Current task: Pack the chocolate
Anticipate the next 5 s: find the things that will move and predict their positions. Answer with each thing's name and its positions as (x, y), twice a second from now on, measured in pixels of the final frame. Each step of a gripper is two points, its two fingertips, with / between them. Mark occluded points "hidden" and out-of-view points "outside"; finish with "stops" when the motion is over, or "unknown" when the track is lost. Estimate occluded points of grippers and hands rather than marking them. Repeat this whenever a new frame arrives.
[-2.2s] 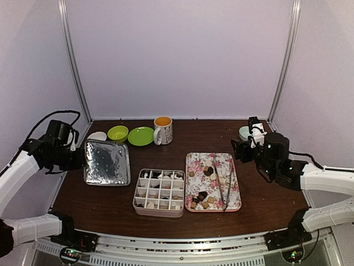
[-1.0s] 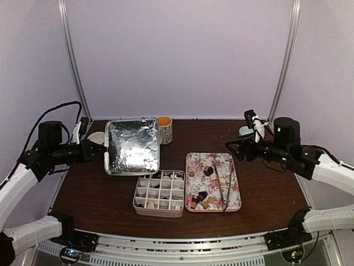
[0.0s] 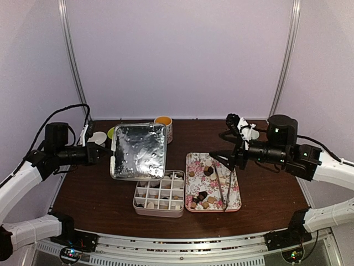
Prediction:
pink tin lid with bunny picture: (139, 152) (144, 158) (153, 168) (154, 168) (155, 170) (154, 169) (157, 166) (164, 151) (176, 118) (158, 144) (150, 145)
robot's left gripper: (112, 153)/(113, 153) (116, 157)/(117, 157) (125, 166)/(126, 166) (127, 166)/(127, 166) (127, 168)/(127, 168) (126, 168)/(129, 165) (110, 145)/(116, 146) (83, 127)/(89, 142) (86, 127)/(92, 143) (106, 133)/(111, 145) (116, 141)/(118, 146)
robot's right gripper: (210, 153)/(219, 135) (198, 174)/(202, 147) (187, 175)/(185, 156) (179, 173)/(177, 160) (177, 172)/(176, 167) (177, 171)/(177, 169) (182, 172)/(181, 170) (191, 166)/(192, 163) (196, 144)/(197, 141) (184, 150)/(184, 149) (175, 153)/(175, 152)

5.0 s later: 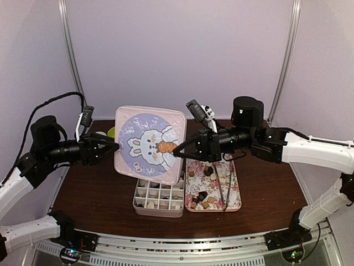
pink tin lid with bunny picture: (150, 145) (149, 148) (152, 153) (155, 166) (156, 178) (158, 178) (157, 174) (156, 179) (156, 176) (159, 180) (161, 182)
robot's left gripper: (117, 141)/(118, 146) (120, 143)/(120, 144) (126, 153)/(126, 153) (133, 166)/(134, 165) (137, 179)/(138, 178) (138, 178)/(139, 177) (135, 169)/(135, 168) (138, 178)/(138, 177) (137, 170)/(136, 169) (143, 177)/(143, 176) (143, 176)/(143, 175)
robot's right gripper: (174, 152)/(174, 151) (173, 148)/(173, 148) (175, 151)/(176, 152) (180, 168)/(182, 169) (181, 180)/(183, 181) (183, 184)/(187, 184) (183, 177)/(187, 177) (186, 180)/(191, 180) (187, 182)/(191, 181) (186, 183)/(192, 182) (184, 192)/(191, 190)

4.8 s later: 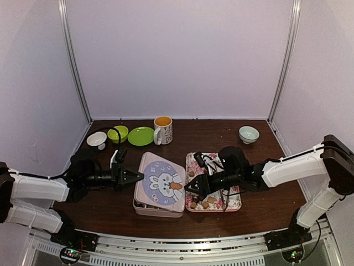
robot's left gripper: (143, 177)/(143, 176) (144, 176)/(145, 176) (141, 177)/(142, 176) (136, 181)/(138, 180) (131, 188)/(135, 187) (134, 185)/(138, 185) (137, 184)/(139, 184) stops
robot's right gripper: (185, 189)/(191, 187) (183, 194)/(189, 192) (180, 193)/(186, 192) (179, 194)/(184, 193) (177, 195)/(183, 194) (177, 196)/(183, 194) (179, 195)/(184, 194) (181, 196)/(185, 195) (185, 204)/(191, 202) (185, 195)/(192, 193) (176, 169)/(191, 165)

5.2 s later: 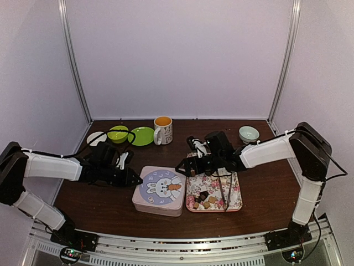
pink tin lid with bunny picture: (160, 187) (161, 187) (162, 186) (160, 189) (157, 192) stops
pink compartment tin of chocolates: (160, 192) (161, 192) (162, 191) (161, 194) (158, 197) stops
robot's left gripper: (138, 182)/(142, 182) (139, 181)/(143, 181) (141, 179)/(144, 179) (146, 173)/(149, 173) (150, 170)/(154, 170) (151, 168)/(156, 168) (141, 146)/(149, 147) (110, 166)/(123, 165) (113, 183)/(122, 179) (120, 186)/(126, 183) (127, 186)/(130, 185)
robot's right gripper: (177, 169)/(191, 166) (176, 173)/(186, 169) (176, 173)/(183, 170) (181, 184)/(187, 183) (180, 200)/(185, 199) (180, 200)/(187, 200) (181, 185)/(197, 180) (193, 181)/(208, 178) (181, 194)/(194, 194) (177, 195)/(190, 195) (176, 197)/(188, 197)

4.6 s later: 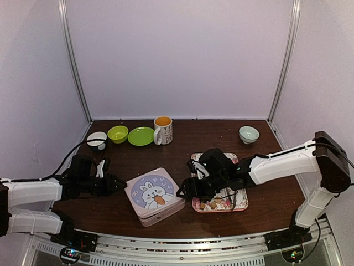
robot's left gripper: (122, 187)/(126, 185) (129, 185)/(130, 184) (131, 188)/(135, 186) (131, 189)/(136, 186) (135, 186)/(140, 184) (139, 183)/(144, 180) (133, 186)/(143, 183) (132, 191)/(141, 189) (135, 192)/(142, 190) (137, 189)/(144, 188) (137, 189)/(144, 187)
robot's right gripper: (177, 195)/(190, 195) (176, 197)/(187, 198) (175, 203)/(186, 204) (174, 207)/(183, 208) (175, 211)/(182, 211) (174, 212)/(181, 212) (176, 214)/(184, 214) (177, 215)/(183, 214) (182, 198)/(192, 198) (176, 175)/(187, 176) (175, 180)/(184, 179)

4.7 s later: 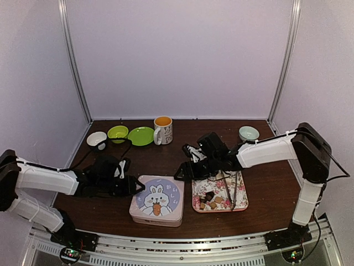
robot's left gripper: (137, 189)/(144, 188) (137, 189)/(144, 187) (138, 187)/(145, 186) (138, 186)/(145, 185) (138, 186)/(145, 185) (140, 187)/(147, 186) (140, 186)/(147, 186) (141, 186)/(148, 185) (141, 187)/(148, 186) (141, 187)/(148, 186) (132, 180)/(142, 180)
robot's right gripper: (175, 177)/(185, 177) (174, 180)/(182, 179) (176, 185)/(183, 184) (174, 183)/(183, 183) (171, 180)/(178, 179) (178, 187)/(183, 188) (179, 187)/(183, 188) (180, 188)/(183, 188) (182, 189)/(184, 190) (183, 188)/(185, 190) (188, 181)/(193, 182)

